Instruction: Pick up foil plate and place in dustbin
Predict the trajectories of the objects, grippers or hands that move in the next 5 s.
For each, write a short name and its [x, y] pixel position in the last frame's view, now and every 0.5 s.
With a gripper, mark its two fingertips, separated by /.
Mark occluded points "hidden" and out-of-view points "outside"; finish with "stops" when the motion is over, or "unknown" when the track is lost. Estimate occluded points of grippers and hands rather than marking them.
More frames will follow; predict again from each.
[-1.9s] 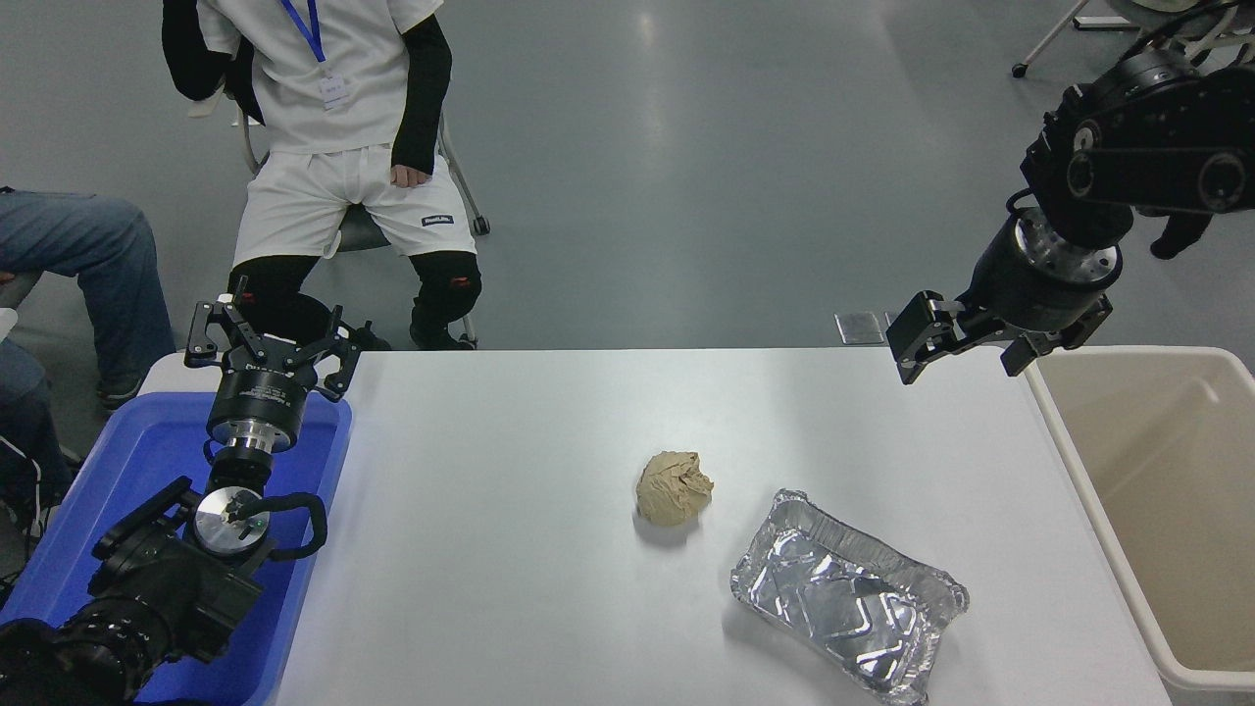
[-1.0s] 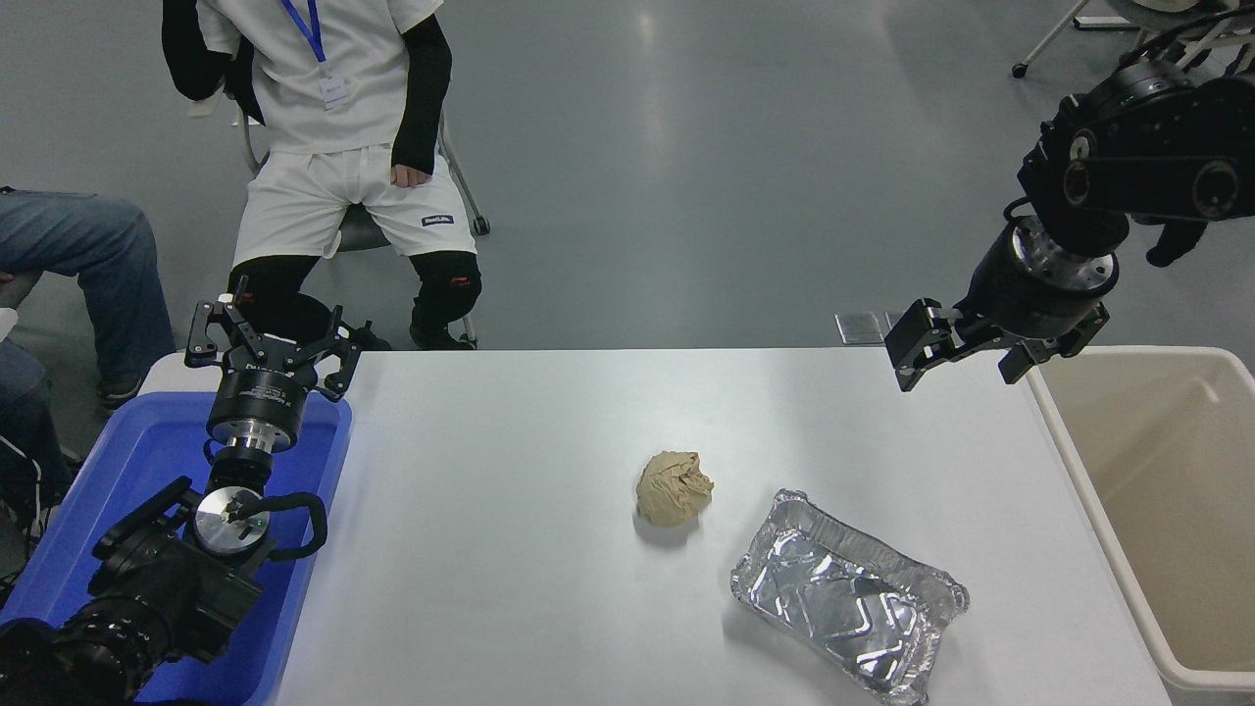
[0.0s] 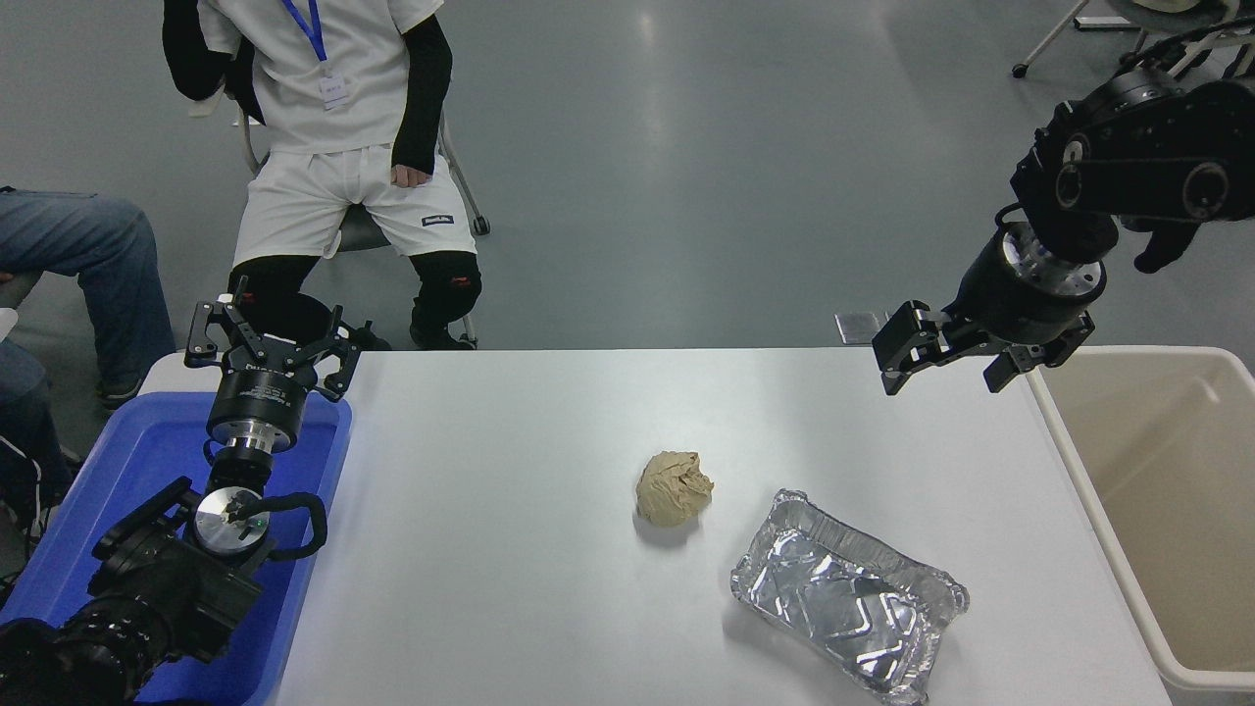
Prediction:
silver foil tray: [847, 594] [847, 594] [847, 594] [847, 594] [847, 594] [847, 594] [847, 594] [852, 583] [858, 571] [883, 562] [932, 548]
robot's right gripper: [899, 381]/[994, 378] [879, 411]/[971, 408] [860, 462]/[942, 439] [834, 510]/[908, 480] [810, 542]/[871, 502] [823, 558]/[877, 510] [834, 567]/[882, 526] [869, 548]/[869, 548] [890, 552]/[890, 552] [914, 532]/[914, 532] [978, 520]/[978, 520]

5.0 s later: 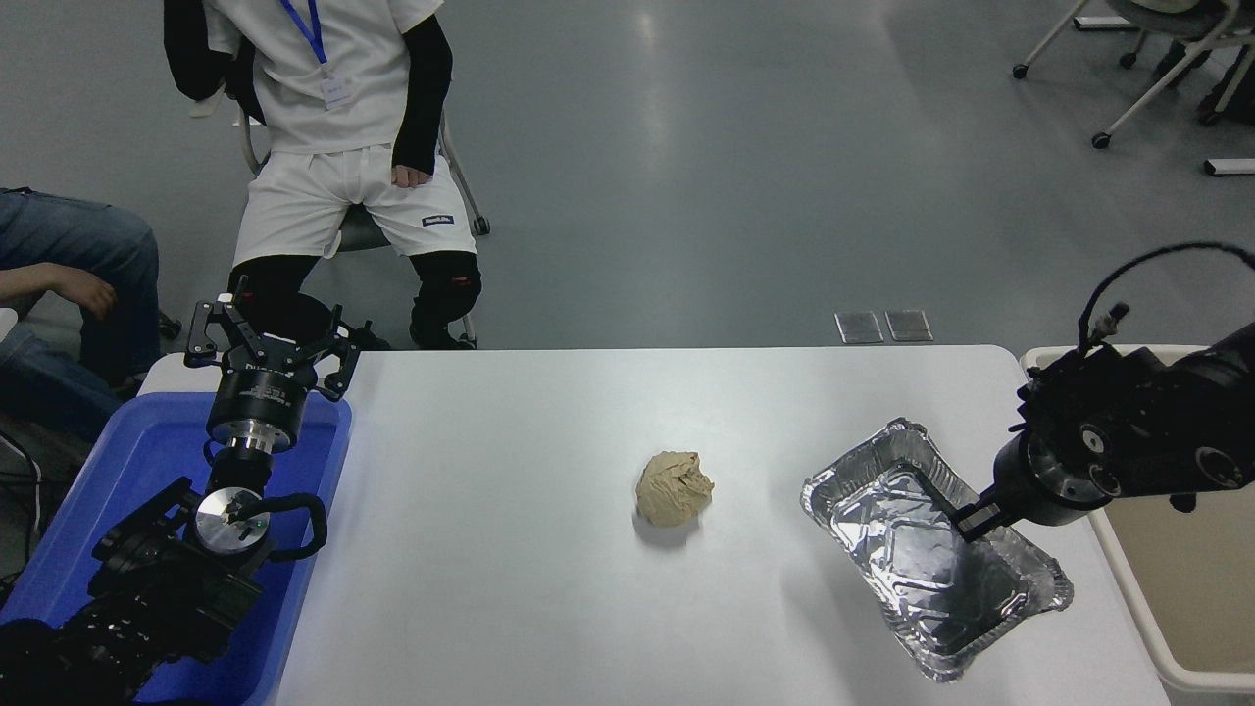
silver foil tray: [933, 547] [990, 489] [1032, 438] [1060, 381] [1117, 373] [1209, 368] [1248, 389] [1242, 406] [1236, 425] [1230, 455] [1223, 478]
robot's right gripper: [980, 519]/[980, 519] [1038, 462]/[1038, 462] [1094, 400]/[1094, 400] [1112, 340]/[1112, 340] [1171, 350]/[1171, 350] outside outside outside outside outside outside

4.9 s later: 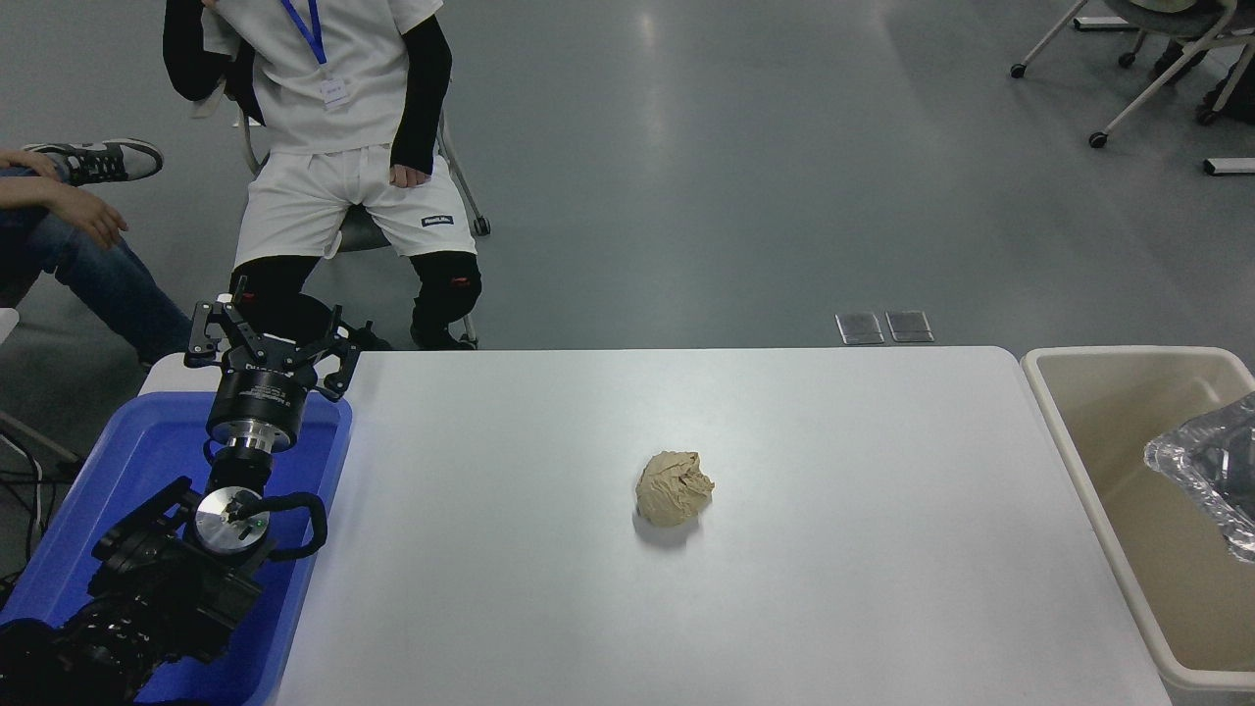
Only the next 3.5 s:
silver foil tray: [1228, 471] [1202, 507] [1183, 598] [1182, 606] stops
robot's right gripper: outside outside outside outside [1197, 443]/outside [1157, 497]/[1252, 548] [1089, 461]/[1195, 486] [987, 404]/[1093, 391]

